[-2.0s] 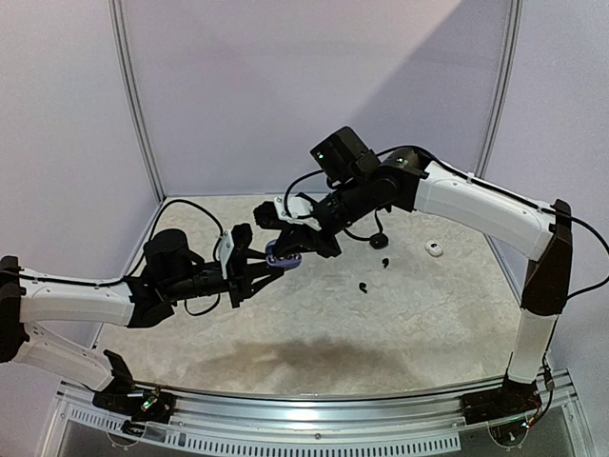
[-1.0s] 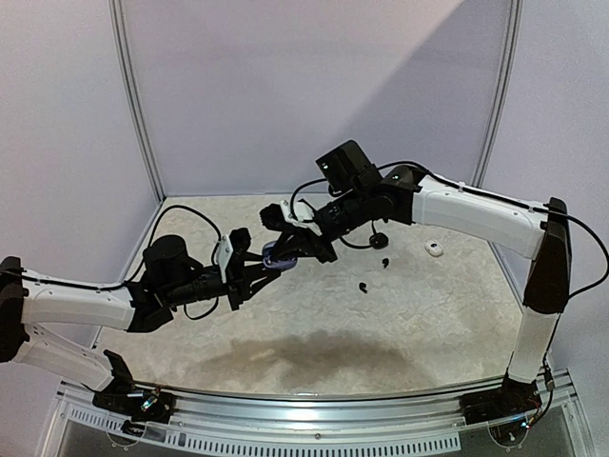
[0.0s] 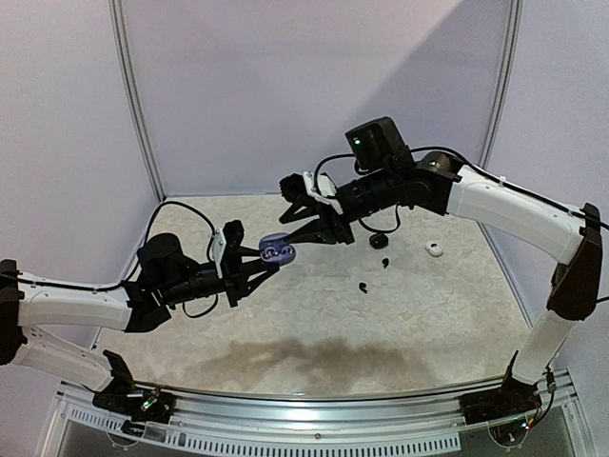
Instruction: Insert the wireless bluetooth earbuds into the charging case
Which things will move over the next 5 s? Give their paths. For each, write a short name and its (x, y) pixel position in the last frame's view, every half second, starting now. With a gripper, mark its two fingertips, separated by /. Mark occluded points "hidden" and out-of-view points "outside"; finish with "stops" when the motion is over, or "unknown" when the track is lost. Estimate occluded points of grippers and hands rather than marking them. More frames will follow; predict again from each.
purple charging case: (277, 249) (282, 256) (286, 265) (287, 264) (287, 265) (287, 264) (287, 261) stops
purple earbud: (270, 252) (273, 260) (278, 267) (279, 267) (279, 267) (279, 266) (279, 263) stops
robot's left gripper: (273, 256)/(278, 266) (277, 263)/(281, 274) (282, 268)/(284, 280) (283, 268)/(285, 280) (282, 270)/(285, 281) (282, 268)/(285, 280) (283, 265)/(285, 276) stops
robot's right gripper: (285, 242)/(281, 223) (278, 239)/(275, 229) (276, 269)/(273, 257) (278, 266)/(275, 257) (278, 268)/(277, 263) (277, 265)/(277, 264) (278, 261)/(278, 260) (280, 262)/(279, 261) (278, 262)/(277, 260) (279, 266)/(278, 260) (282, 265)/(278, 251)

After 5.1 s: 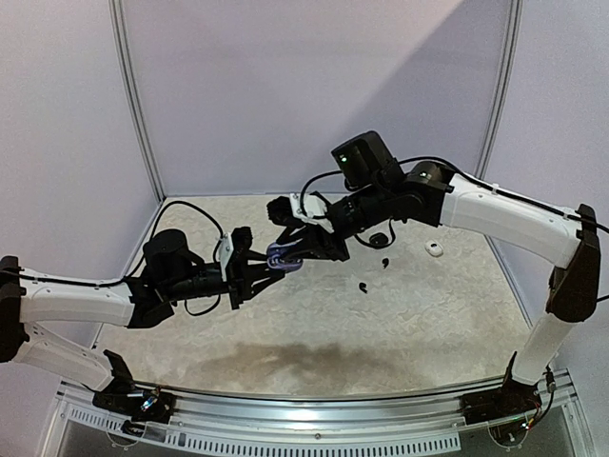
robot's right gripper: (282, 259)/(278, 244) (280, 249)/(278, 243) (275, 260)/(274, 256) (275, 262)/(275, 261) (274, 263)/(274, 262) (272, 260)/(271, 259) (269, 259)/(269, 256) (271, 259)/(270, 252) (276, 258)/(274, 245) (280, 238)/(280, 234) (282, 247)/(282, 246)

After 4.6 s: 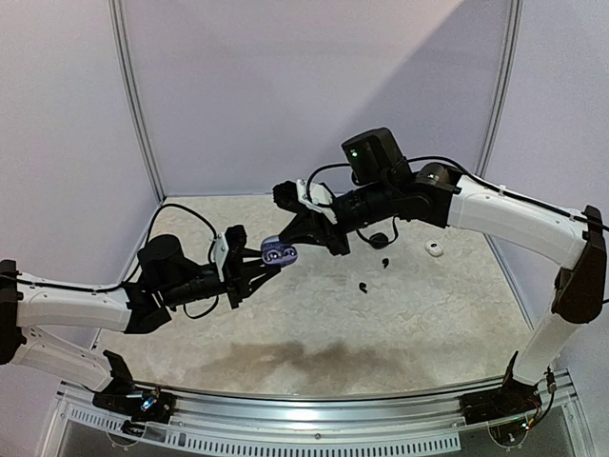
purple charging case: (279, 251) (279, 250) (279, 248) (279, 249) (280, 253) (283, 264) (283, 267) (283, 264) (282, 260) (277, 264) (272, 273)
purple earbud: (272, 255) (272, 254) (272, 253) (272, 254) (274, 259) (278, 268) hidden hidden hidden hidden hidden
robot's left gripper: (275, 257)/(279, 268) (275, 255)/(280, 265) (275, 255)/(280, 265) (275, 255)/(280, 266) (275, 256)/(280, 267) (278, 263)/(281, 276) (275, 262)/(279, 275) (277, 264)/(281, 274) (277, 262)/(280, 272) (254, 230)/(280, 262) (246, 224)/(275, 253)
robot's right gripper: (281, 241)/(281, 239) (282, 248)/(282, 247) (280, 252)/(280, 250) (277, 253)/(276, 252) (279, 243)/(279, 242) (272, 235)/(273, 234) (297, 250)/(298, 236) (292, 279)/(287, 245) (286, 267)/(283, 255) (279, 246)/(281, 240) (268, 271)/(274, 269)

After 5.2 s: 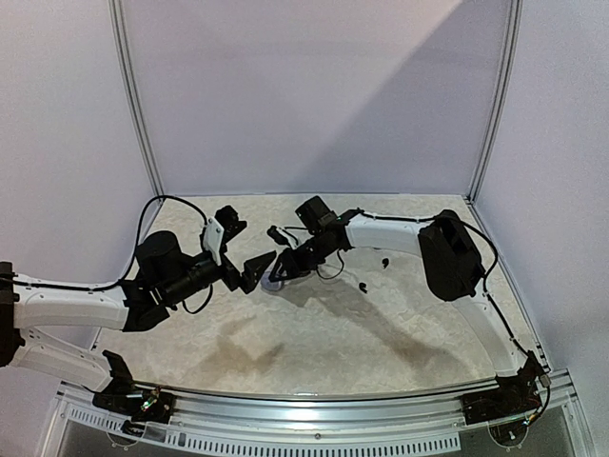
black charging case: (379, 241) (379, 241) (379, 241) (379, 241) (379, 241) (379, 241) (379, 241) (379, 238) (353, 221) (328, 204) (296, 216)
robot's left gripper: (246, 224)/(275, 254) (246, 224)/(275, 254) (247, 225)/(276, 256) (253, 228)/(279, 262) (258, 234)/(283, 269) (259, 234)/(284, 269) (259, 234)/(284, 269) (259, 234)/(284, 269) (259, 234)/(284, 269) (255, 232)/(282, 260) (253, 211)/(273, 223)
robot's right gripper: (271, 280)/(276, 279) (270, 277)/(289, 271) (364, 183)/(390, 165) (437, 235)/(460, 231) (395, 230)/(412, 217) (369, 239)/(387, 226) (367, 243)/(386, 232) (372, 240)/(394, 235) (377, 240)/(388, 238) (334, 203)/(349, 193) (277, 233)/(289, 210)

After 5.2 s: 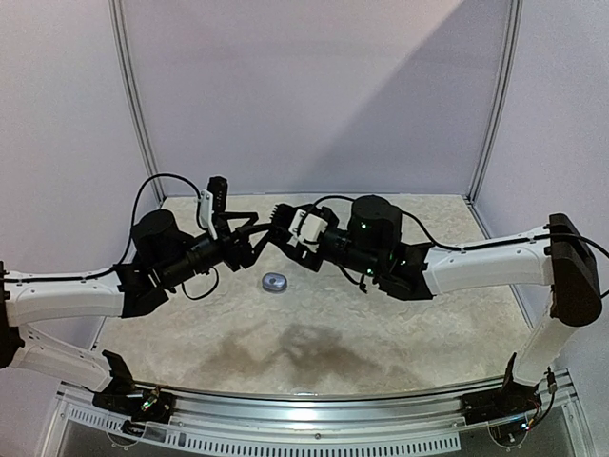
black charging case: (281, 228) (274, 227) (268, 227) (276, 249) (278, 258) (279, 259) (279, 251) (281, 228) (283, 204) (284, 189) (284, 192)
robot's left gripper: (255, 215)/(274, 225) (265, 220)/(276, 226) (269, 220)/(274, 223) (274, 242)/(278, 250) (278, 250)/(280, 258) (278, 251)/(280, 259) (278, 252)/(281, 260) (264, 229)/(279, 267) (261, 217)/(273, 248) (266, 198)/(273, 217) (276, 197)/(281, 212)
robot's right gripper: (268, 238)/(280, 214) (260, 245)/(269, 219) (260, 243)/(272, 209) (291, 259)/(287, 214) (291, 274)/(287, 259) (291, 273)/(286, 256) (290, 268)/(288, 260) (290, 256)/(289, 247) (288, 209)/(289, 201) stops

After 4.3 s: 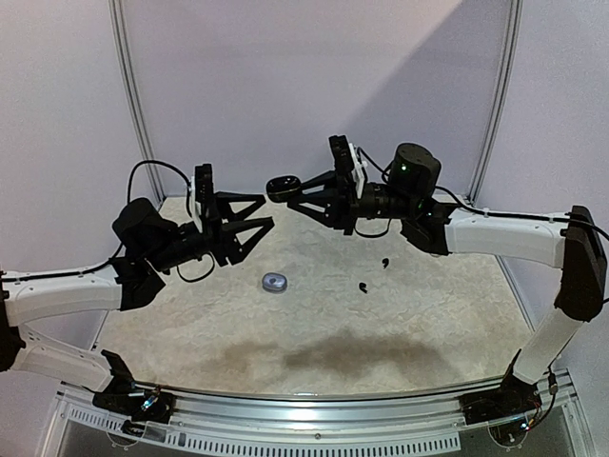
black charging case: (284, 189) (284, 191) (285, 193) (288, 207) (292, 222) (291, 230) (290, 233) (293, 247) stops
robot's left gripper: (262, 198)/(271, 220) (274, 199)/(280, 216) (278, 201)/(280, 207) (278, 205)/(281, 213) (282, 224)/(285, 234) (282, 234)/(285, 244) (281, 238)/(283, 247) (283, 250)/(285, 260) stops
robot's right gripper: (288, 203)/(288, 195) (289, 209)/(288, 201) (289, 210)/(288, 201) (289, 231)/(287, 197) (283, 232)/(284, 190) (284, 238)/(284, 200) (282, 240)/(283, 207) (284, 220)/(290, 190) (292, 233)/(292, 196) (287, 255)/(287, 211) (286, 254)/(288, 215)

